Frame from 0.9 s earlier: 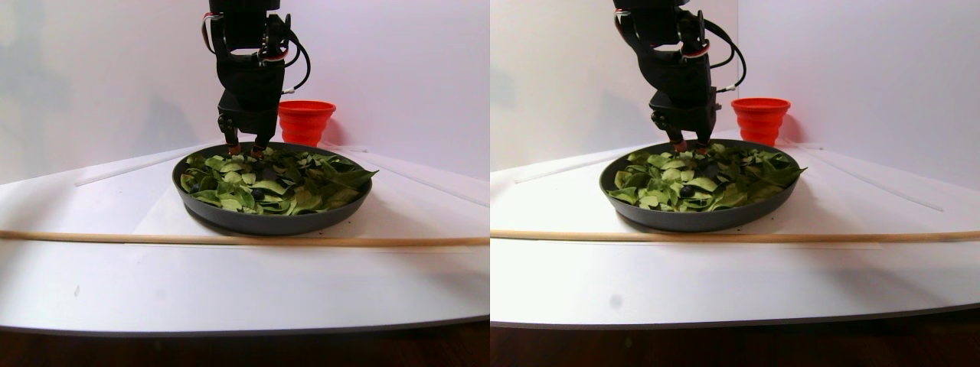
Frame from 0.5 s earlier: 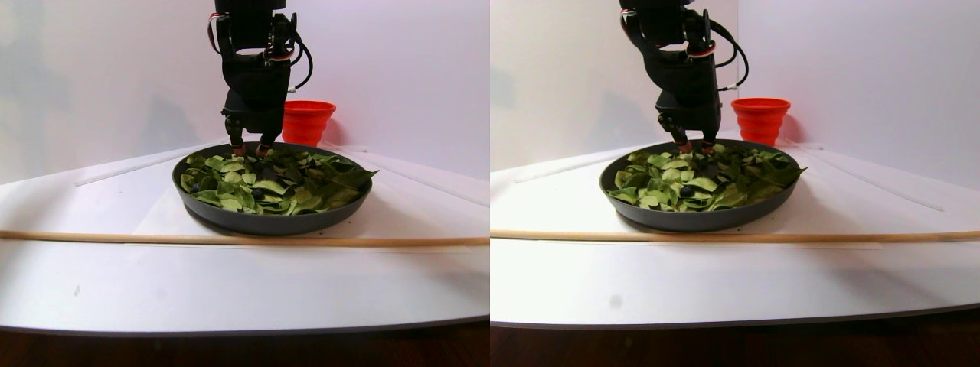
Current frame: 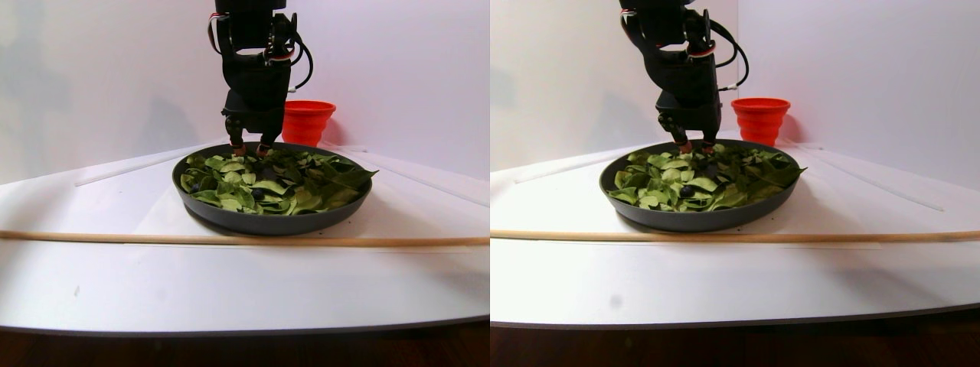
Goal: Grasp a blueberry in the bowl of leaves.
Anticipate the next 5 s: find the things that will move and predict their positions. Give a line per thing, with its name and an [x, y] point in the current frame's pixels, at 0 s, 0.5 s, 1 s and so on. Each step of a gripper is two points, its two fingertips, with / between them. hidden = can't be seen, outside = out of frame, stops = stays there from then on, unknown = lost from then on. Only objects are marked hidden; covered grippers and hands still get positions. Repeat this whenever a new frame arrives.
gripper: [239, 156]/[262, 154] [242, 156]/[268, 154] [244, 160]/[270, 159] [246, 164]/[272, 162] [250, 165]/[276, 164] [254, 164]/[281, 162] [257, 167]/[283, 166] [259, 167]/[285, 166] stops

